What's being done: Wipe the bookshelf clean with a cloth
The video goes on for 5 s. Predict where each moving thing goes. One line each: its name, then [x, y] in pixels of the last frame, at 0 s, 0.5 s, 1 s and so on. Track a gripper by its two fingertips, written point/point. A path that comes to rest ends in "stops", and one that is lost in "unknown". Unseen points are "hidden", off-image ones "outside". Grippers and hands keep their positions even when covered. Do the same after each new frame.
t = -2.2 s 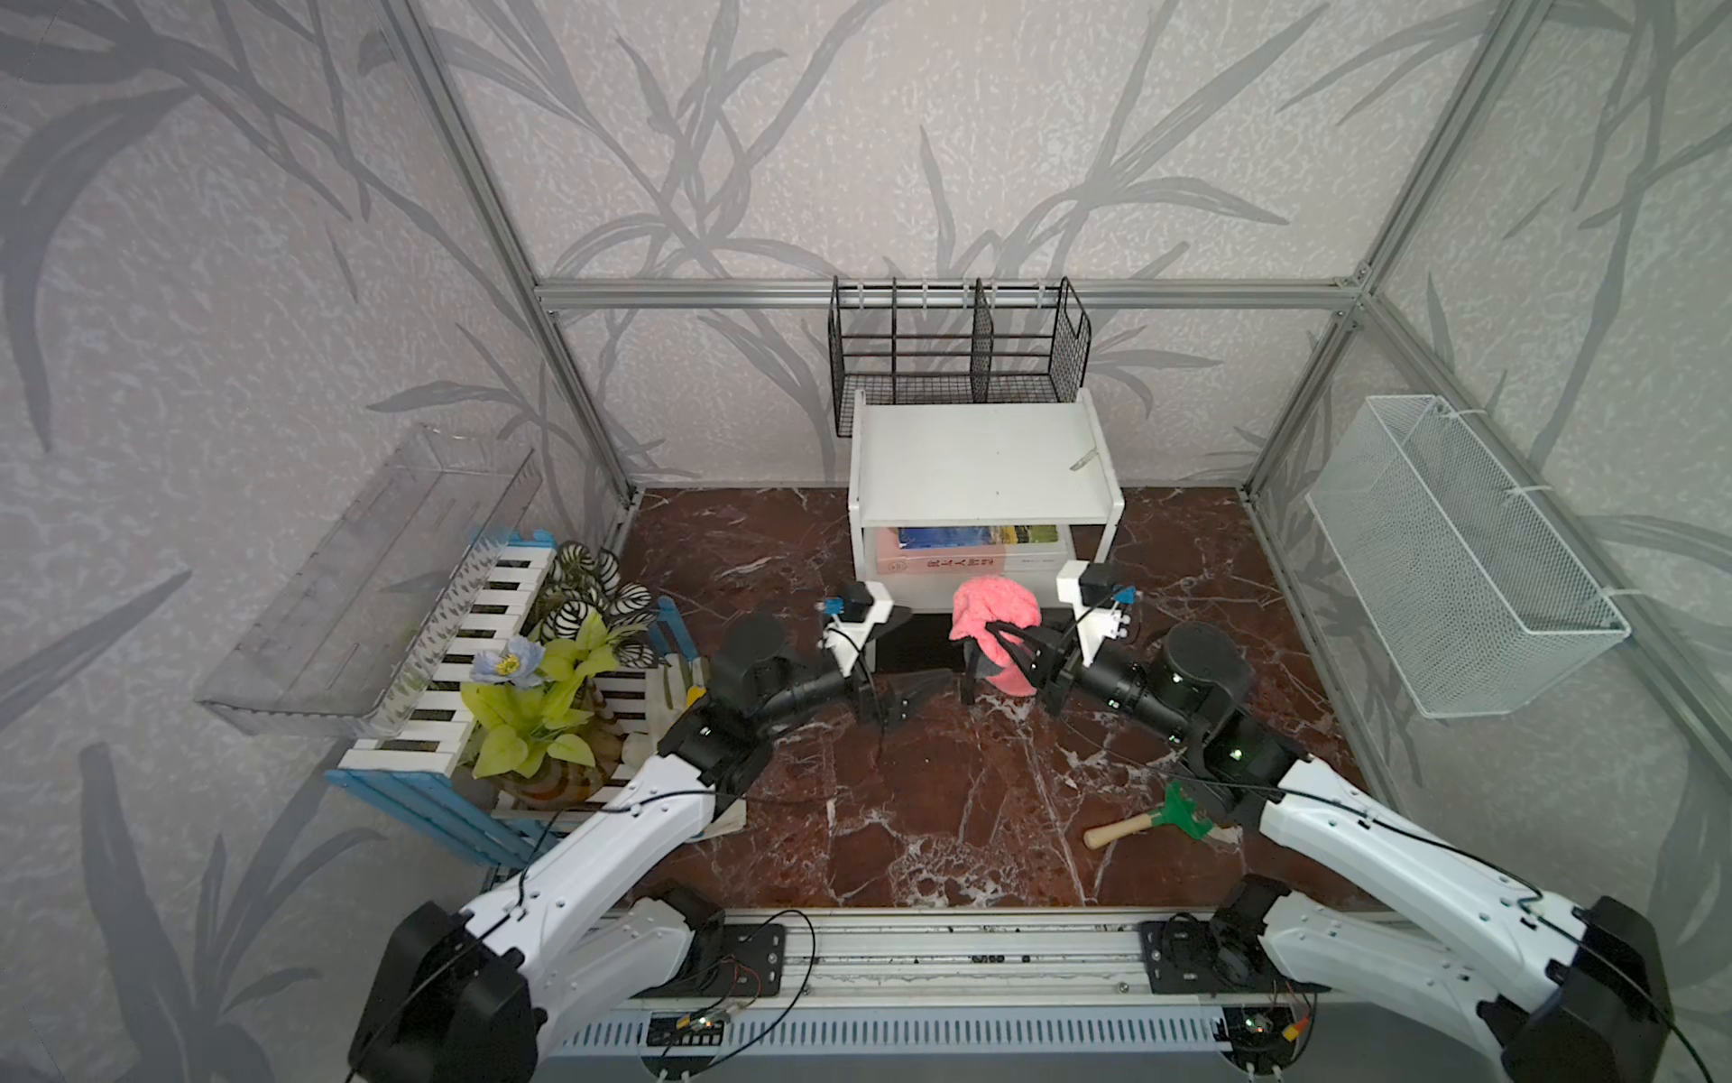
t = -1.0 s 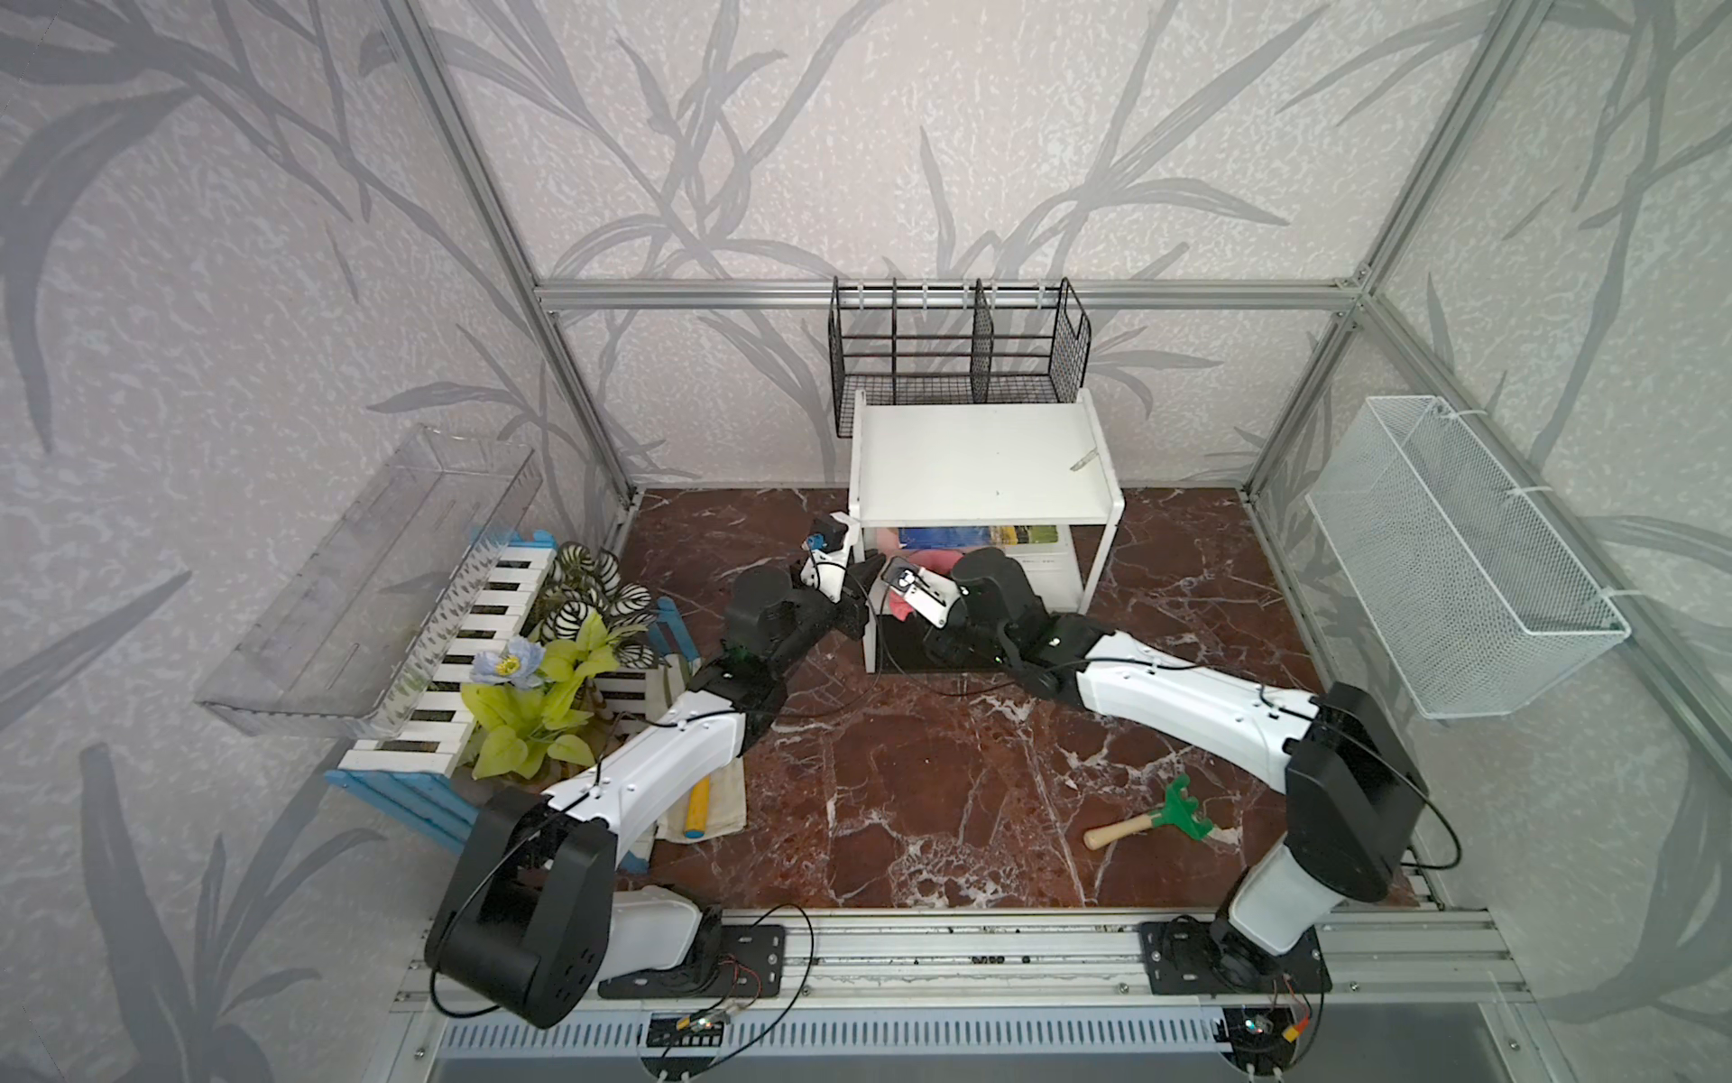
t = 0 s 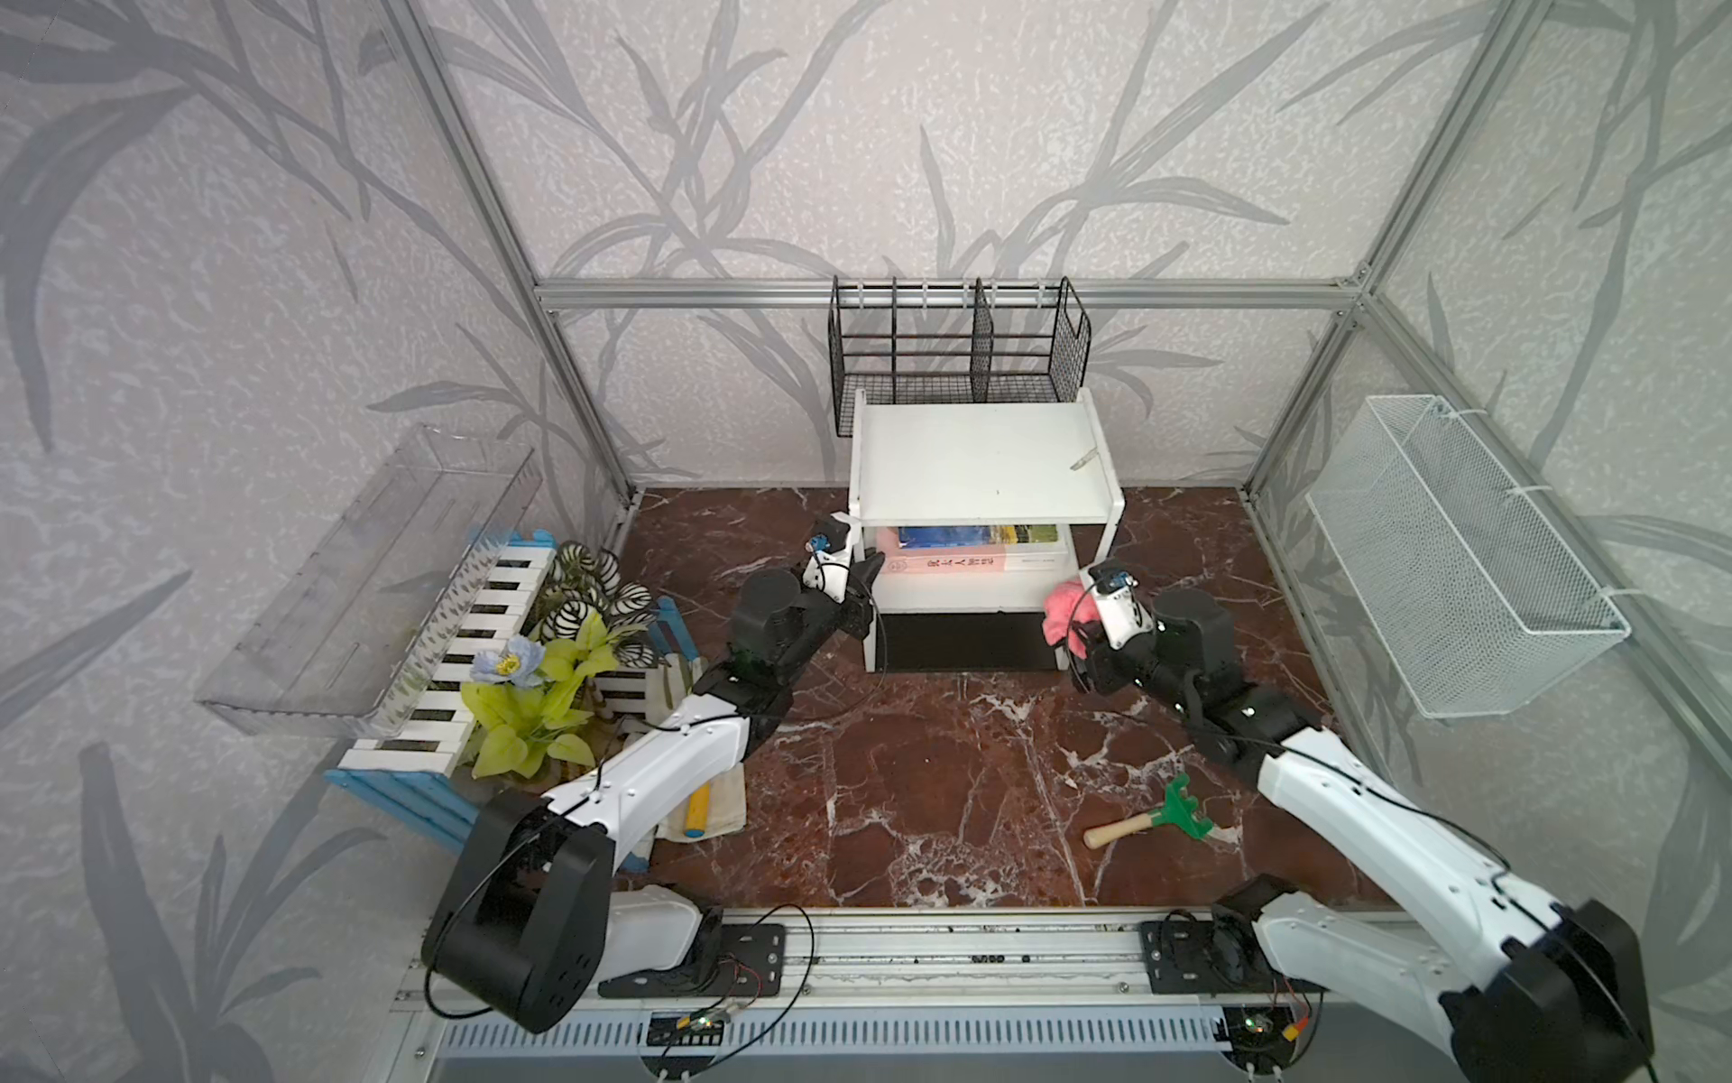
pink and grey cloth: [1072, 617] [1076, 581] [1094, 570] [1153, 640] [1116, 622] [1089, 571] [1081, 556] [1079, 555] [1083, 545] [1100, 525] [1121, 518]
right gripper: [1069, 623]/[1074, 642] [1073, 582]/[1081, 599] [1094, 559]/[1100, 577] [1153, 614]/[1154, 635] [1125, 592]/[1127, 610] [1101, 541]/[1104, 556] [1089, 531]/[1092, 545] [1086, 532]/[1089, 546] [1092, 521]/[1095, 535] [1107, 497]/[1111, 513] [1124, 484]/[1129, 502]

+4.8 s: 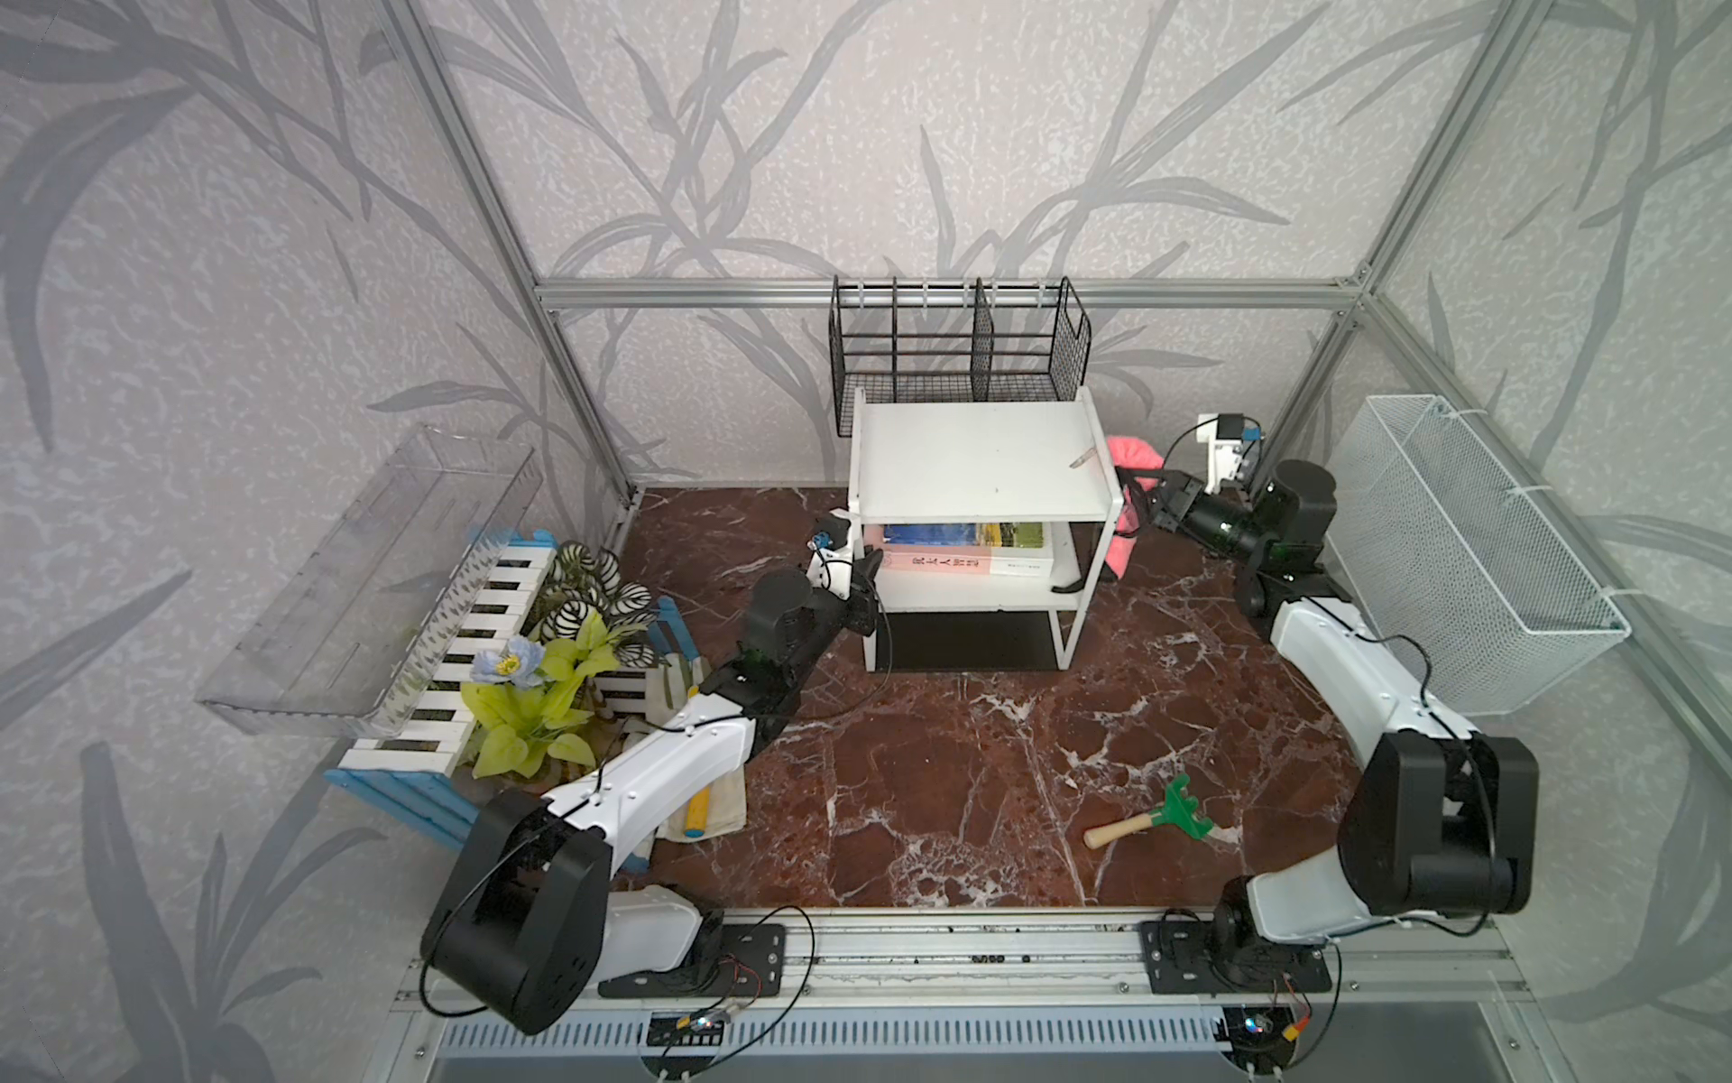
pink and grey cloth: [1123, 504] [1118, 539] [1129, 555] [1114, 504] [1100, 452] [1085, 401] [1072, 425] [1017, 454] [953, 483] [913, 500] [971, 471]
right gripper: [1123, 471]/[1129, 490] [1126, 504]/[1129, 520] [1118, 528]/[1126, 547] [1101, 478]/[1109, 497] [1085, 429]/[1092, 448] [1069, 379]/[1074, 398] [1053, 402]/[1059, 421] [1002, 437]/[1009, 455] [941, 475]/[951, 492] [904, 500]/[915, 516] [962, 468]/[970, 485]

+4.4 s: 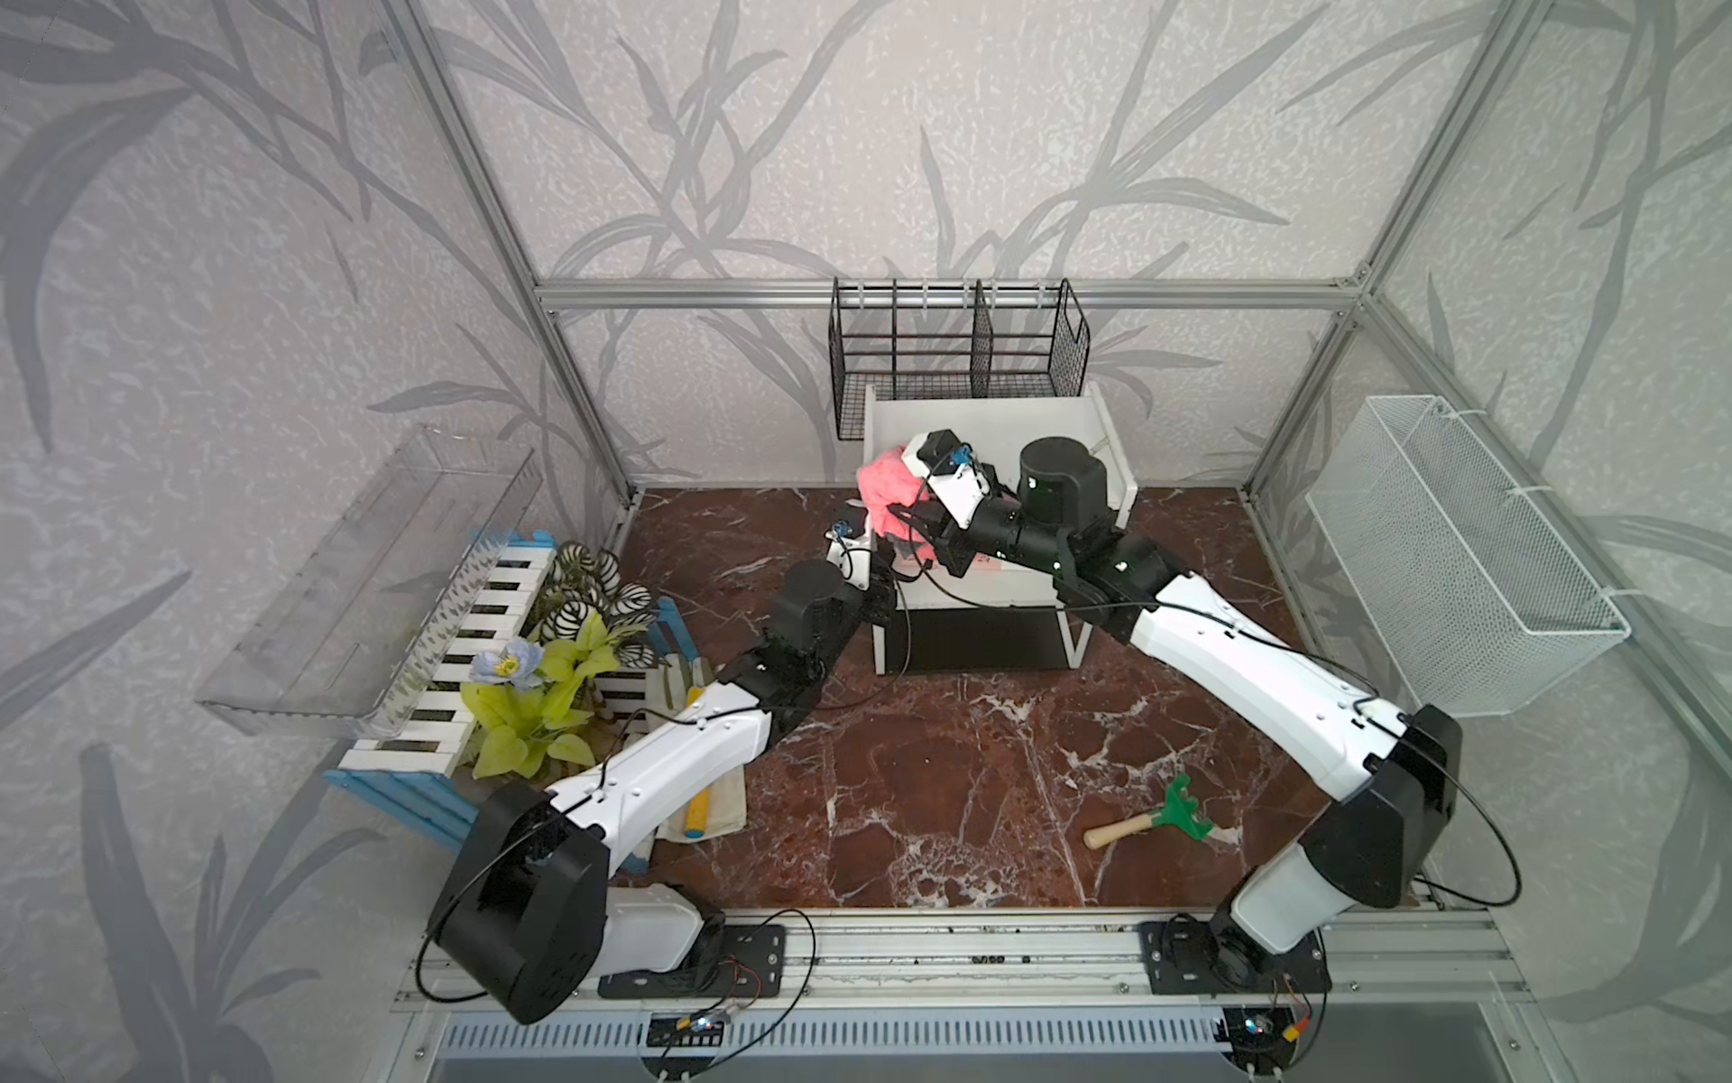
pink and grey cloth: [901, 506] [960, 477] [1019, 448] [991, 417] [949, 396] [1060, 427] [1042, 479] [902, 428] [915, 462] [967, 490] [995, 505]
left gripper: [869, 544]/[893, 550] [869, 544]/[893, 550] [869, 544]/[893, 550] [869, 544]/[893, 550] [870, 545]/[894, 550] [874, 547]/[899, 552] [874, 546]/[899, 552] [871, 544]/[899, 550] [871, 544]/[899, 550] [827, 559]/[874, 597] [836, 567]/[898, 641]
right gripper: [893, 506]/[904, 523] [951, 475]/[959, 491] [1008, 443]/[1014, 459] [980, 417]/[985, 433] [939, 401]/[944, 417] [1049, 425]/[1055, 441] [1033, 468]/[1039, 487] [890, 421]/[898, 439] [894, 453]/[904, 470] [945, 472]/[955, 490] [980, 487]/[990, 504]

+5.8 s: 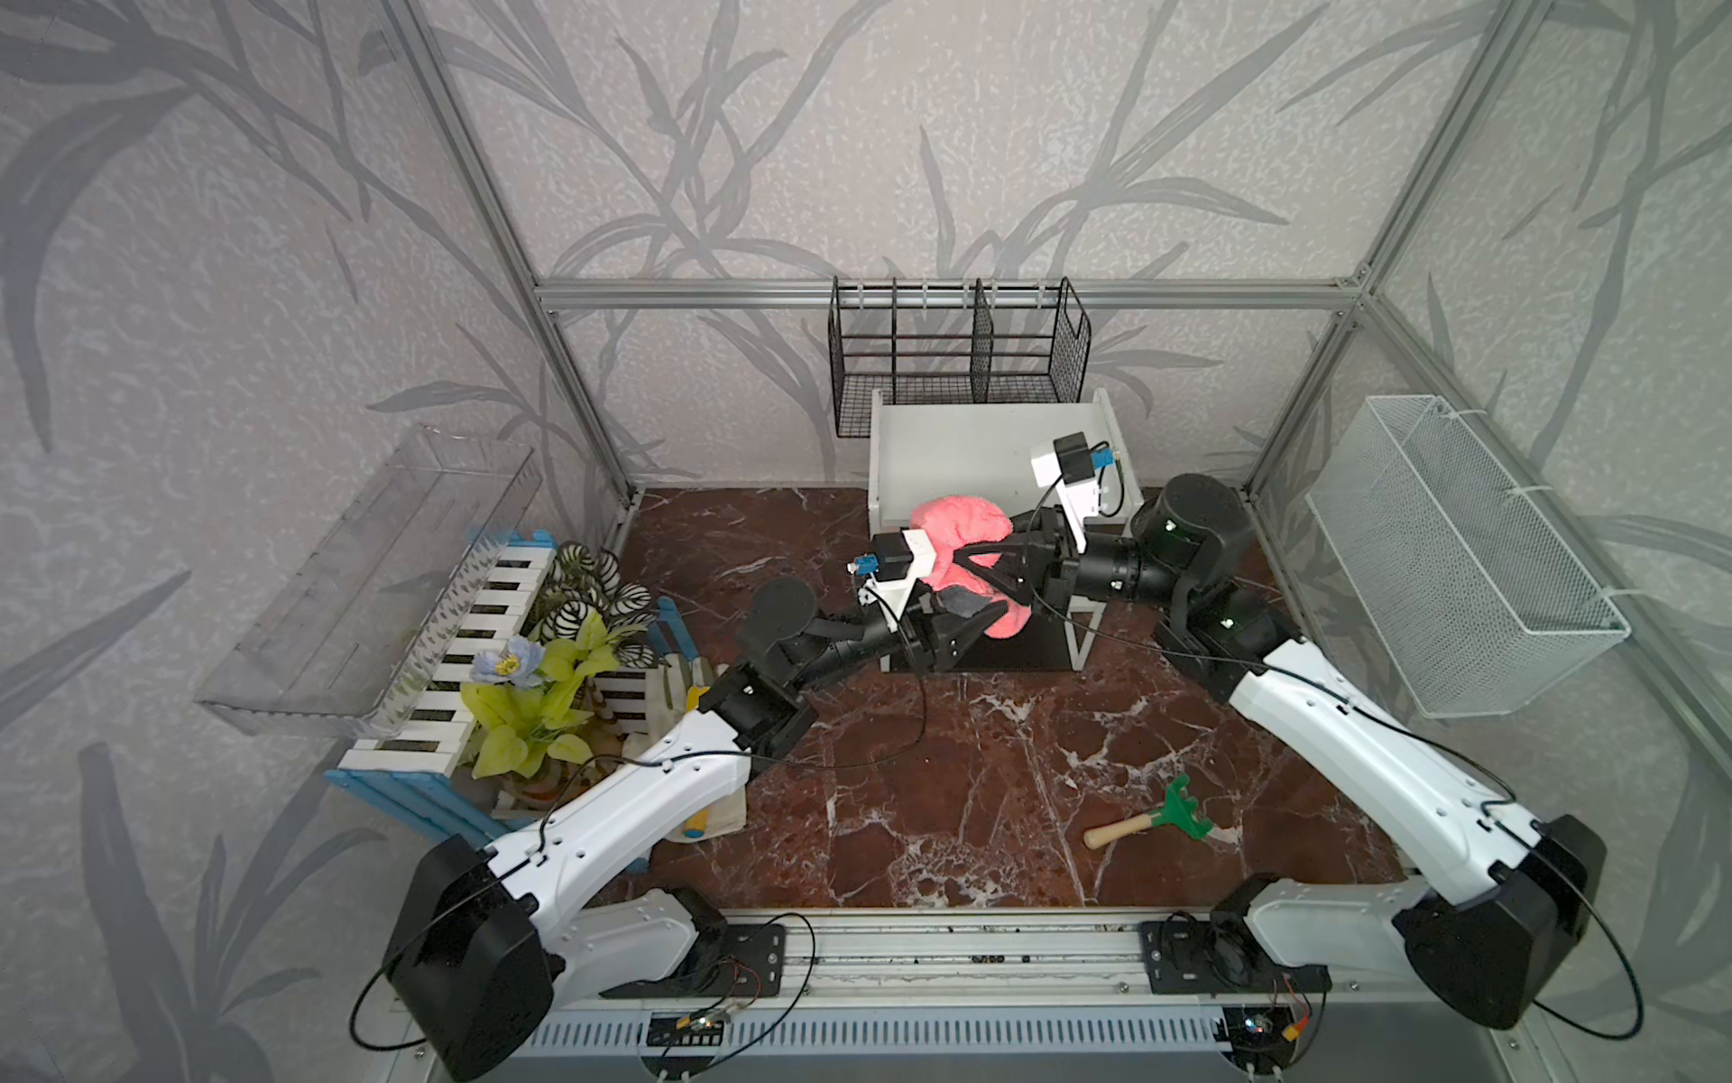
pink and grey cloth: [966, 563] [888, 532] [809, 501] [843, 493] [877, 485] [883, 446] [888, 407] [884, 393] [840, 478] [838, 464] [847, 425]
left gripper: [961, 579]/[1001, 606] [882, 548]/[923, 565] [804, 517]/[844, 523] [844, 509]/[874, 520] [885, 501]/[904, 517] [889, 462]/[904, 479] [893, 424]/[904, 440] [887, 409]/[896, 425] [843, 492]/[855, 506] [844, 474]/[857, 489] [858, 431]/[869, 447]
right gripper: [955, 550]/[969, 566] [1018, 520]/[1034, 562] [1080, 490]/[1099, 558] [1084, 489]/[1100, 550] stops

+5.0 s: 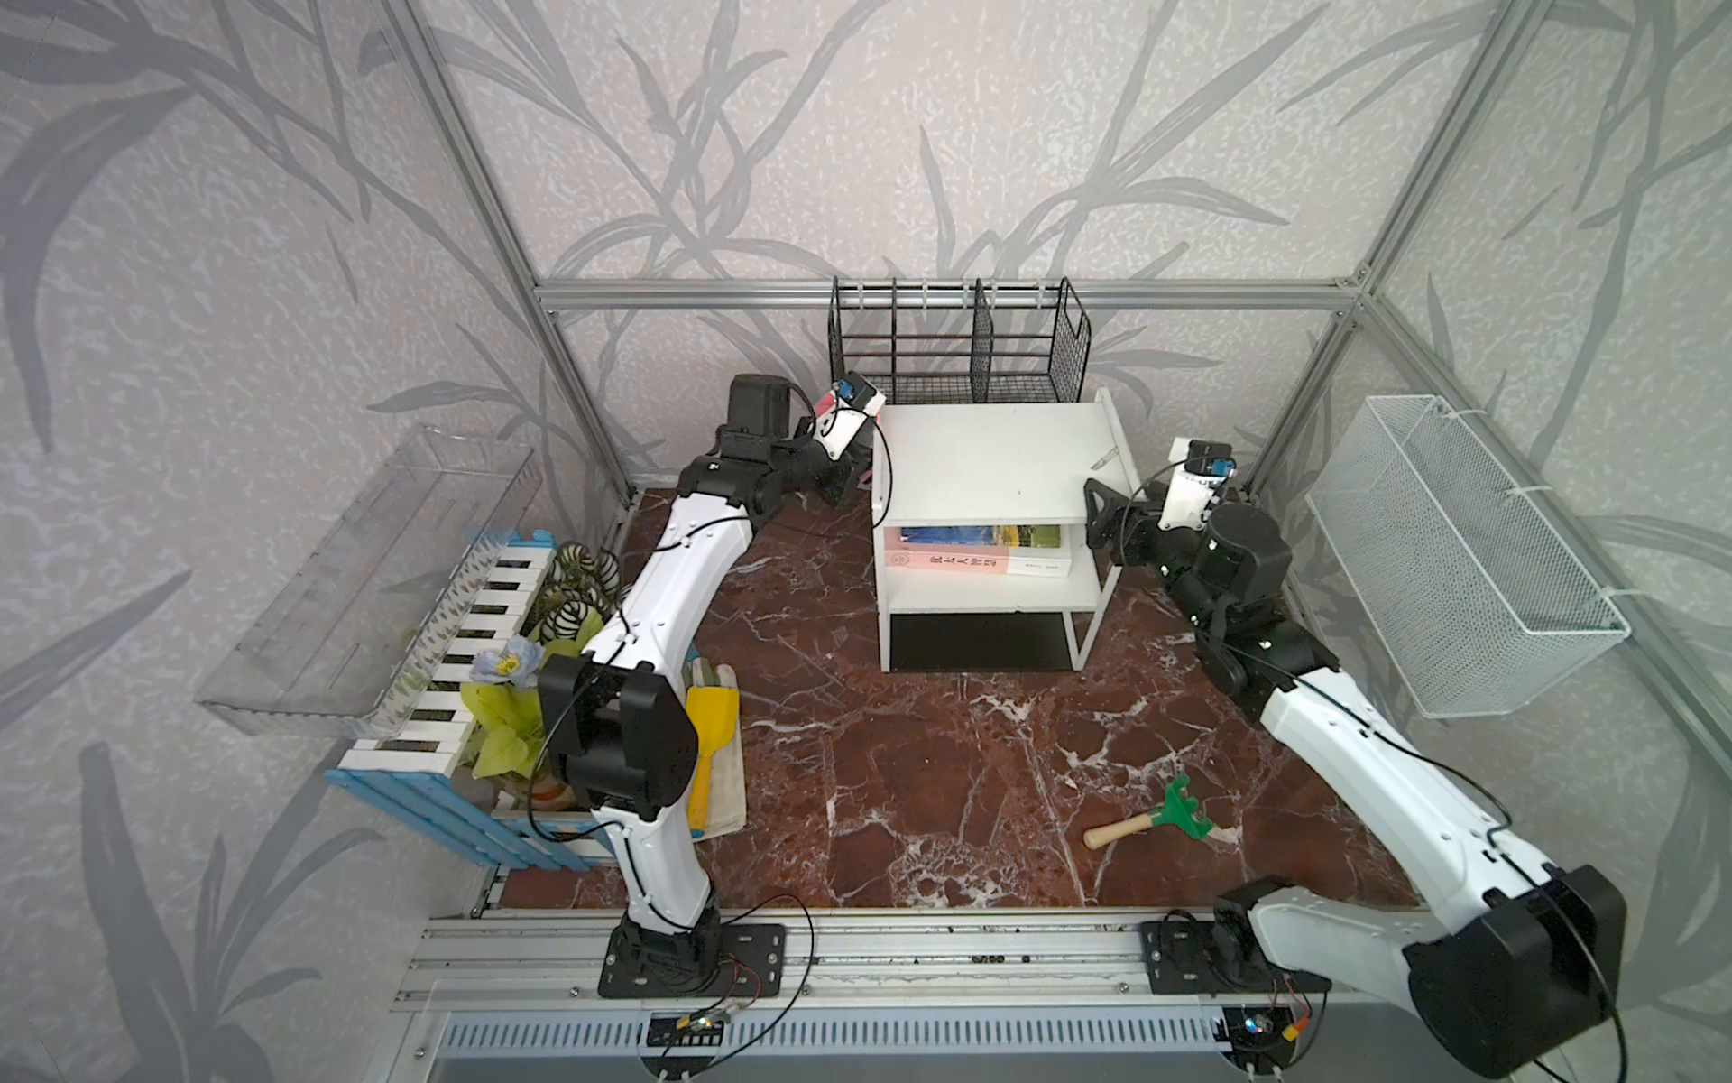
pink and grey cloth: [847, 425] [852, 405] [836, 429] [788, 519] [788, 593] [790, 620] stops
left gripper: [858, 430]/[869, 447] [863, 415]/[874, 432] [844, 440]/[857, 453] [788, 524]/[807, 530] [781, 583]/[809, 591] [790, 598]/[834, 620] [693, 598]/[739, 617] [698, 628]/[752, 628] [681, 643]/[751, 648] stops
right gripper: [1088, 482]/[1101, 539] [1091, 484]/[1105, 540] [1105, 486]/[1132, 528] [1133, 489]/[1195, 493] [1194, 516]/[1261, 522] [1194, 566]/[1180, 615] [1223, 653]/[1261, 636] [1237, 688]/[1283, 682] [1201, 661]/[1225, 676] [1165, 642]/[1178, 669] [1142, 639]/[1158, 666]

